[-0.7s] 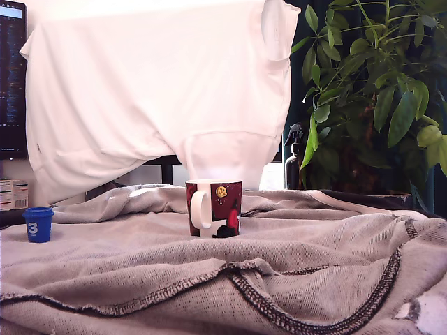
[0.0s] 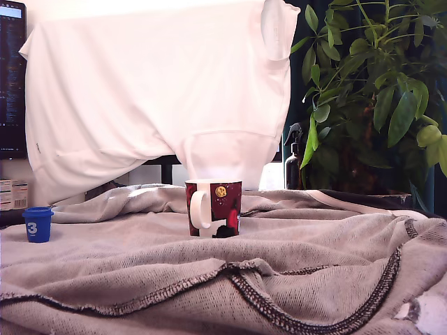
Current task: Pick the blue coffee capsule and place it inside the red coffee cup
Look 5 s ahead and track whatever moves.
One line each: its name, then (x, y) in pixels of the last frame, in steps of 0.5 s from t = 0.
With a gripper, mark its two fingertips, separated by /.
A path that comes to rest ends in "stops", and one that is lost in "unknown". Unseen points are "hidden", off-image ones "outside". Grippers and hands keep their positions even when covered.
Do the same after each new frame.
blue coffee capsule: (38, 224) (38, 224) (38, 224) (38, 224) (38, 224) (38, 224) (39, 224) (44, 215) (87, 181) (157, 149) hidden
black robot gripper: outside outside (0, 197)/(16, 190) (33, 214)/(36, 205) (61, 225)/(53, 214) (68, 220)/(59, 210) (62, 228)/(56, 221) (64, 219)/(61, 215) (104, 184)/(102, 181) (174, 151)/(170, 150) (209, 150)/(204, 149)

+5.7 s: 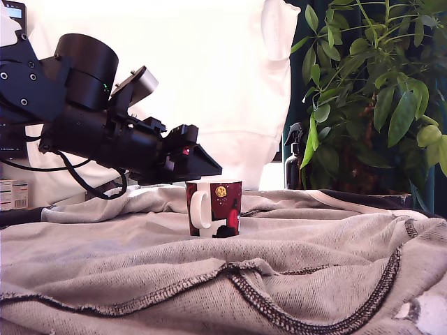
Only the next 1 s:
black robot gripper: (222, 171)/(217, 169) (184, 152)/(180, 151) (145, 133)/(143, 133)

